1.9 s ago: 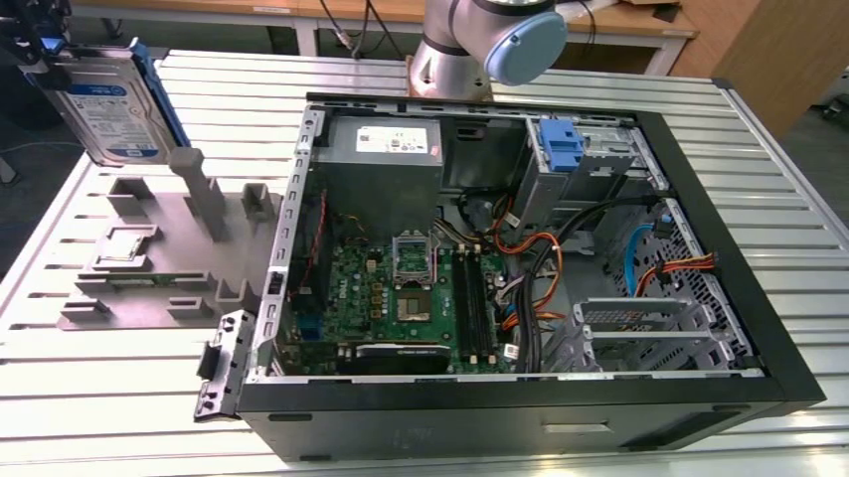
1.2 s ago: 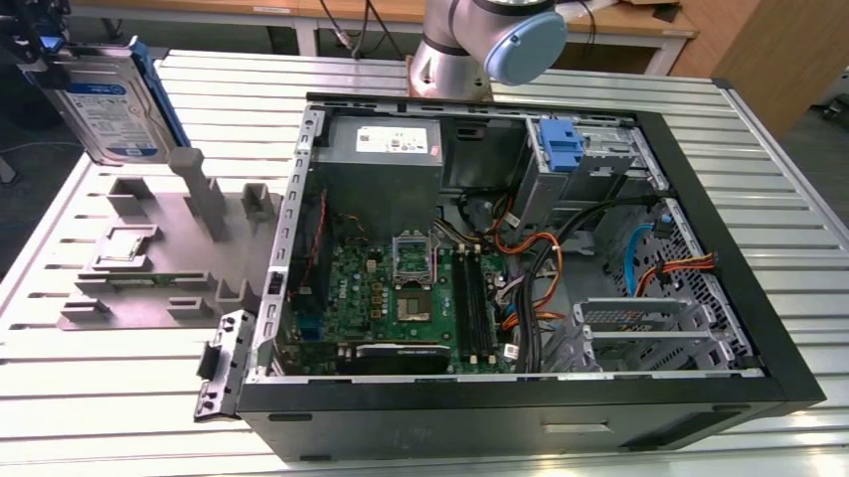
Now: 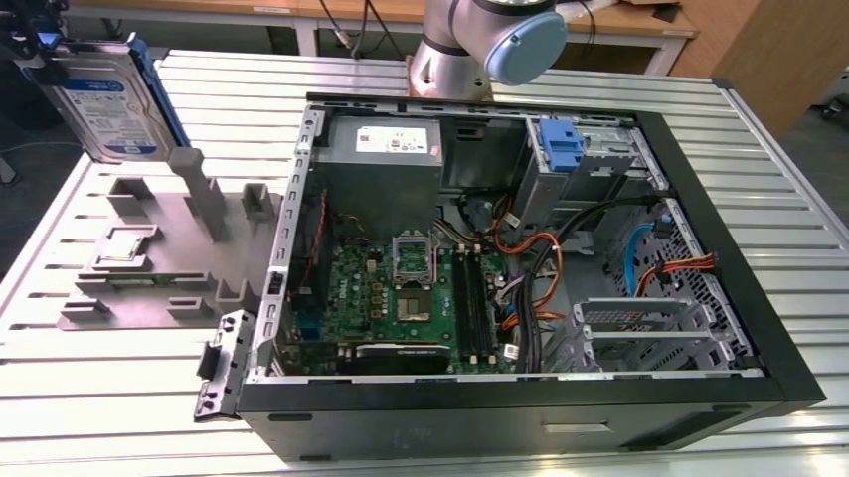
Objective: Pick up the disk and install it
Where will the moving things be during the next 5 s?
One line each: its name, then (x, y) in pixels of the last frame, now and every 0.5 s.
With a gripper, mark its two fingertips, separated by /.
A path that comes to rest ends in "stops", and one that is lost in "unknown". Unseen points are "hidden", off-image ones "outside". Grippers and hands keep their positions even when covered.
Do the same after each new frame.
gripper: (70, 67)/(58, 84) (68, 65)/(57, 82) (67, 62)/(55, 79) (66, 61)/(54, 78) (65, 60)/(53, 76) (64, 59)/(53, 75) (64, 57)/(52, 74) stops

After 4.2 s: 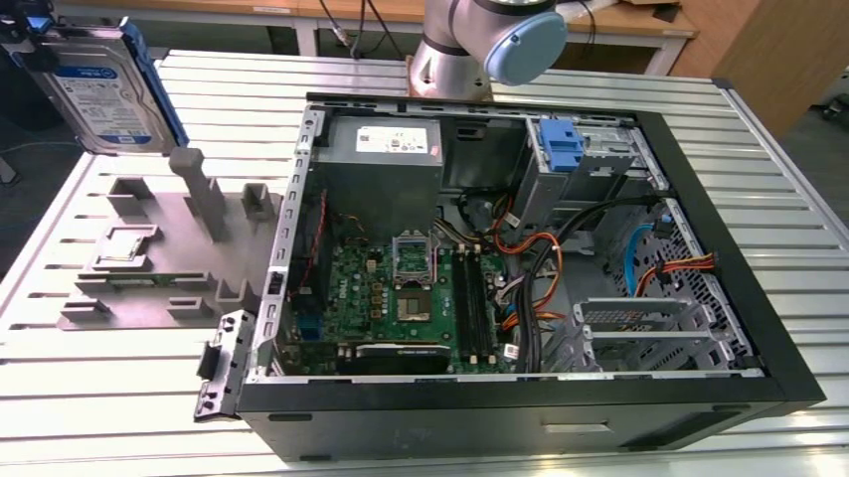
hard disk in blue caddy: (106, 89) (106, 88) (105, 88) (104, 86) (104, 85) (103, 83) (103, 82) (101, 80) (100, 77) (98, 73) (95, 69)
gripper: (61, 54)/(50, 70) (61, 53)/(49, 70) (60, 52)/(48, 69) (60, 51)/(47, 67) (58, 49)/(46, 65) (57, 47)/(45, 64) (56, 45)/(44, 62) (55, 43)/(42, 60) (53, 40)/(40, 57) (50, 35)/(37, 51) (46, 29)/(33, 46)

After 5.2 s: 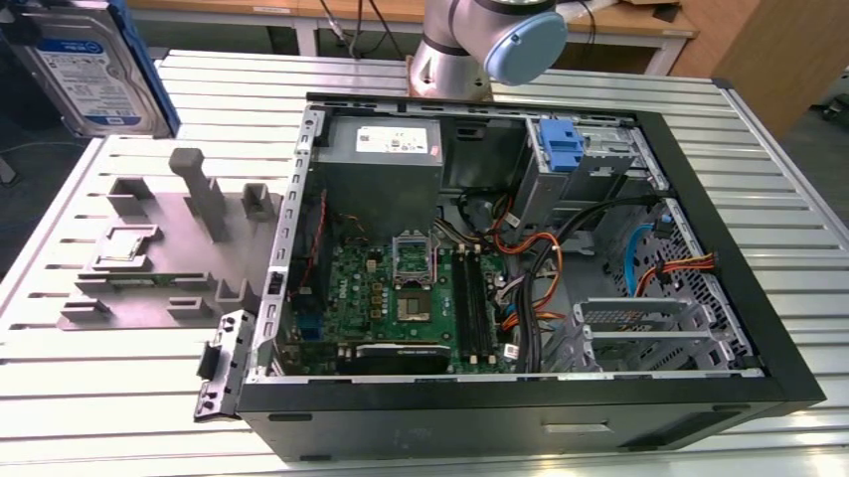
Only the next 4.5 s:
hard disk in blue caddy: (94, 68) (92, 63) (89, 58) (87, 54) (84, 49) (81, 44) (79, 39) (76, 34) (73, 29) (72, 27)
gripper: (45, 28)/(32, 44) (43, 24)/(29, 40) (40, 19)/(26, 35) (35, 12)/(21, 28) (31, 5)/(17, 22) (28, 0)/(13, 16) outside/(10, 11) outside/(5, 4) outside outside

